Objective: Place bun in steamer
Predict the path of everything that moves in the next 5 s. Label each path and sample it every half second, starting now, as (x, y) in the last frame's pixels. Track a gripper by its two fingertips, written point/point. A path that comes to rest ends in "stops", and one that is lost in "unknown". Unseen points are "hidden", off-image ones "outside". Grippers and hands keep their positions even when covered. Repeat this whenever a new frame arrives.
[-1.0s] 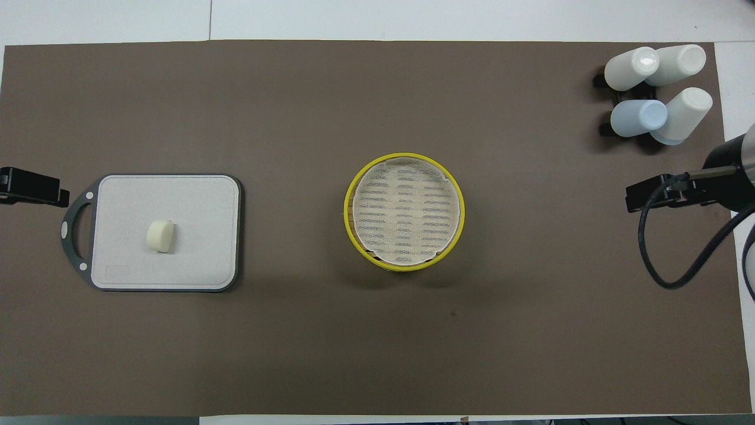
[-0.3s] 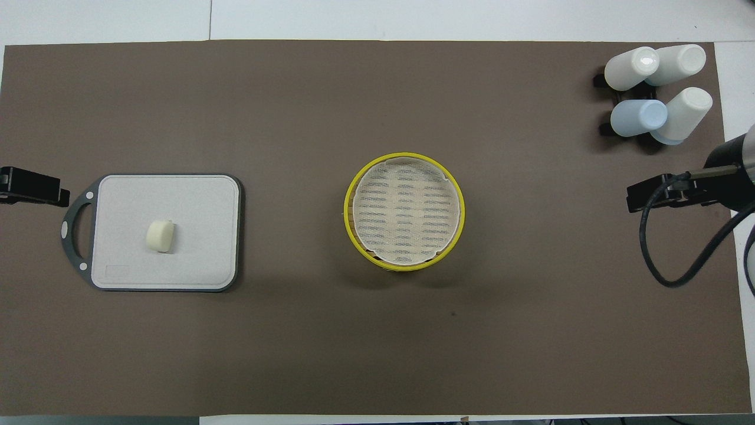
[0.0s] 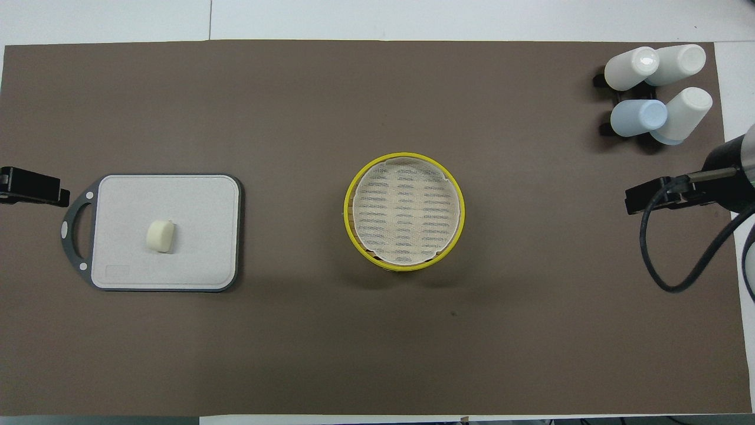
white bun: (160, 235) (160, 235) (160, 235) (160, 235) (150, 227) (106, 195) (93, 185) hidden hidden (388, 215) hidden
yellow-rimmed woven steamer lid: (405, 211) (405, 211) (405, 211) (405, 211) (404, 211) (456, 194) (522, 173) (620, 142) (611, 142) (602, 144) (429, 184)
robot's left gripper: (61, 198)/outside (110, 214)/(55, 217) (174, 237)/(133, 234) (177, 237)/(144, 232) (163, 233)/(155, 232) (102, 194)/(92, 194) (259, 170)/(249, 173) (388, 212)/(378, 214) (396, 206)/(362, 214) (295, 187)/(244, 203) (122, 194)/(66, 202)
robot's right gripper: (620, 194)/(557, 203) (392, 180)/(341, 182) (361, 210)/(315, 214) (360, 222)/(336, 224) (351, 222)/(347, 223) (388, 209)/(384, 210) (509, 174)/(504, 175) (566, 164)/(562, 166) (559, 166)/(555, 168) (481, 161)/(477, 161) (352, 200)/(348, 200)

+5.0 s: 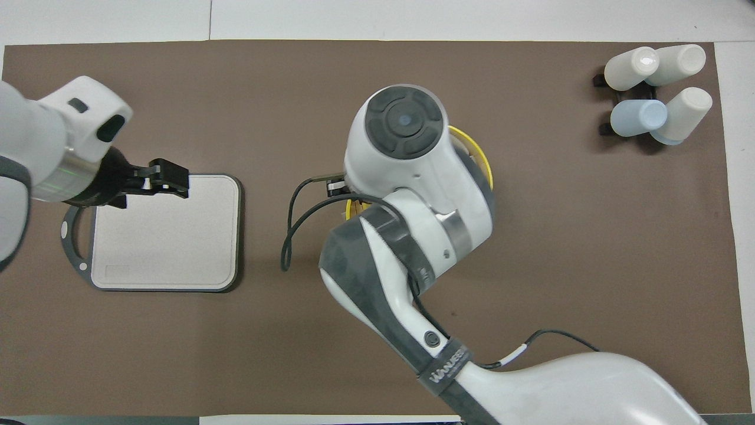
yellow-rimmed woven steamer lid: (429, 184) (414, 201) (410, 209) (406, 210) stops
robot's left gripper: (122, 194)/(66, 202) (90, 201)/(30, 204) (84, 203)/(23, 205) (74, 211)/(10, 213) (76, 211)/(12, 213) stops
robot's right gripper: (352, 200)/(348, 200) (356, 210)/(352, 210) (355, 218)/(351, 219) (350, 216)/(346, 216) (356, 206)/(329, 208) (382, 195)/(334, 197) (562, 209)/(501, 207) (657, 213)/(596, 210) (652, 188)/(592, 185) (664, 185)/(602, 186) (695, 186)/(633, 185)

